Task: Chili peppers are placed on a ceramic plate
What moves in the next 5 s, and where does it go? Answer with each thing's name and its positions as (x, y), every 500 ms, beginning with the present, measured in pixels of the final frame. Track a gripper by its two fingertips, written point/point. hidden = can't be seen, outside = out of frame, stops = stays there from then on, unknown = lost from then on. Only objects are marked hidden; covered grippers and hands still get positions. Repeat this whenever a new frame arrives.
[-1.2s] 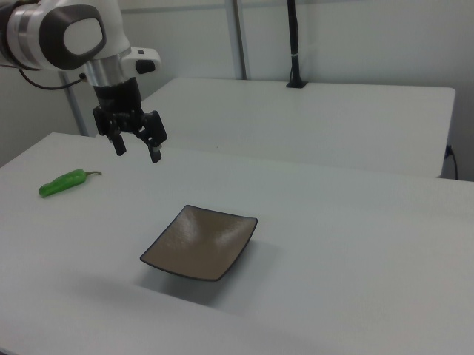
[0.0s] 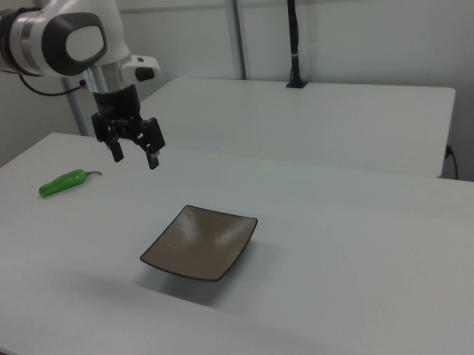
green chili pepper: (65, 182) (65, 182) (65, 182) (65, 182) (65, 182) (65, 182) (65, 182) (65, 182) (66, 180) (70, 178) (86, 172)
gripper: (155, 166)/(122, 160) (146, 168)/(115, 160) (130, 164)/(104, 153) (104, 148)/(83, 131) (90, 148)/(71, 130) (74, 165)/(57, 145) (69, 183)/(53, 163) (69, 188)/(53, 170) (67, 186)/(56, 175) (71, 181)/(65, 174) (94, 167)/(86, 161)

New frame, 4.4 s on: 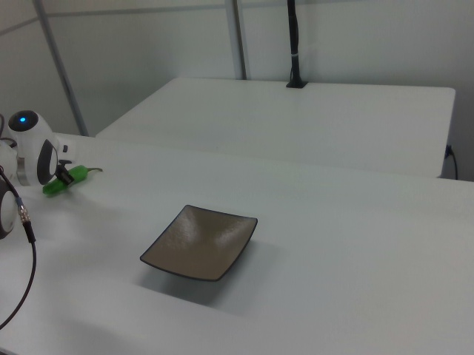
green chili pepper: (67, 179) (83, 173) (103, 173) (129, 180) (158, 192) (187, 206) (211, 237) (211, 243) stops
gripper: (69, 183)/(62, 176) (90, 165)/(83, 159) (103, 179)/(95, 176) (133, 183)/(122, 181) (170, 190)/(160, 189) (191, 206)/(179, 204) (199, 201)/(169, 197) (197, 183)/(166, 176) (173, 156)/(141, 145) (146, 158)/(113, 149) (152, 170)/(118, 167)

